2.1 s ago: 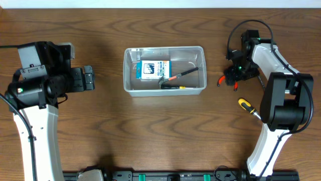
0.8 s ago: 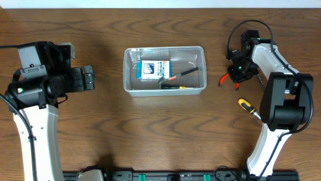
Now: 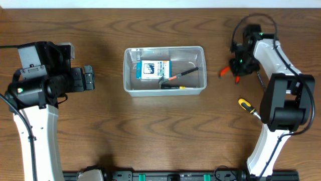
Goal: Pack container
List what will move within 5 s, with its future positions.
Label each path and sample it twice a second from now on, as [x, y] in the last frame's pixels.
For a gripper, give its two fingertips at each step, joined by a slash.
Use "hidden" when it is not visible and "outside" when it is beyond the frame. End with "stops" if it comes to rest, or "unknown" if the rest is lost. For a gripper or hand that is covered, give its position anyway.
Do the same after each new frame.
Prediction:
red-handled pliers: [231, 71] [187, 49] [177, 73] [181, 76] [184, 79] stops
robot's right gripper: [236, 71]/[238, 71] [195, 47]/[196, 46] [185, 68]/[185, 67] [183, 74]/[184, 59] [188, 46]/[204, 26] [269, 49]/[300, 50] [257, 85]/[279, 77] [251, 92]/[269, 82] [252, 91]/[271, 83] [252, 91]/[271, 85] [256, 91]/[265, 88]

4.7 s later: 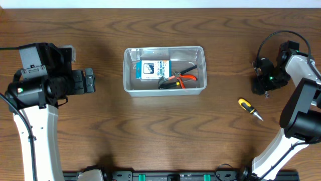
small silver wrench: [260, 79] [259, 80] [257, 80] [250, 77] [217, 58] [185, 40] [183, 49] [182, 59] [181, 69] stops
robot's right gripper: [254, 92]/[268, 86] [257, 90]/[264, 88] [259, 90]/[262, 89] [260, 89]/[261, 89] [250, 64]/[251, 64] [196, 47]/[197, 46] [186, 69]/[186, 68] [182, 77]/[188, 60] [214, 49]/[238, 33] [246, 69]/[278, 69] [244, 117]/[271, 105]

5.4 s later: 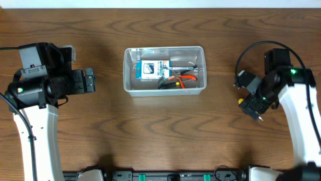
stubby yellow and black screwdriver: [249, 108] [249, 108] [249, 108] [249, 108] [249, 108] [250, 108] [251, 107] [251, 107] [251, 106] [249, 101] [244, 89]
robot's right gripper: [244, 111]/[260, 93] [244, 110]/[258, 95] [250, 109]/[263, 97] [247, 112]/[259, 101] [247, 112]/[257, 103] [248, 110]/[255, 105] [250, 109]/[253, 106] [250, 109]/[253, 106] [250, 109]/[253, 106] [246, 102]/[250, 99] [242, 91]/[245, 88]

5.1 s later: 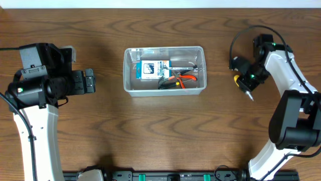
stubby yellow and black screwdriver: [243, 86] [219, 54] [178, 60] [166, 78] [169, 78] stops
robot's left gripper: [65, 81]/[94, 79] [65, 81]/[94, 79] [65, 81]/[94, 79] [65, 81]/[94, 79] [65, 81]/[94, 79] [65, 81]/[94, 79] [64, 72]/[92, 70] [95, 76]/[121, 83] [90, 94]/[120, 105] [78, 132]/[109, 139] [70, 137]/[103, 141]
robot's right gripper: [241, 87]/[245, 84] [218, 48]/[223, 44] [167, 65]/[168, 59] [166, 79]/[166, 74] [168, 82]/[170, 61] [177, 50]/[195, 34] [238, 33]/[266, 37] [262, 42]/[293, 52] [260, 71]/[292, 80] [242, 109]/[270, 117] [241, 109]/[269, 116]

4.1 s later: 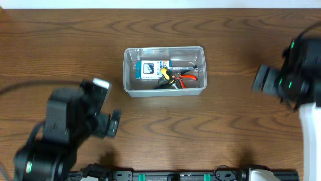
robot's left gripper: [87, 102]/[118, 112] [74, 136]/[106, 142] [70, 137]/[103, 141] [70, 137]/[103, 141] [70, 137]/[103, 141] [69, 137]/[102, 141] [69, 138]/[102, 141] [69, 138]/[102, 141] [71, 136]/[104, 140] [78, 119]/[110, 123] [88, 98]/[117, 101]
robot's right gripper: [256, 82]/[286, 91] [242, 109]/[269, 116] [241, 109]/[269, 116] [241, 109]/[269, 116] [243, 107]/[273, 108] [232, 99]/[260, 95] [229, 103]/[257, 99] stops

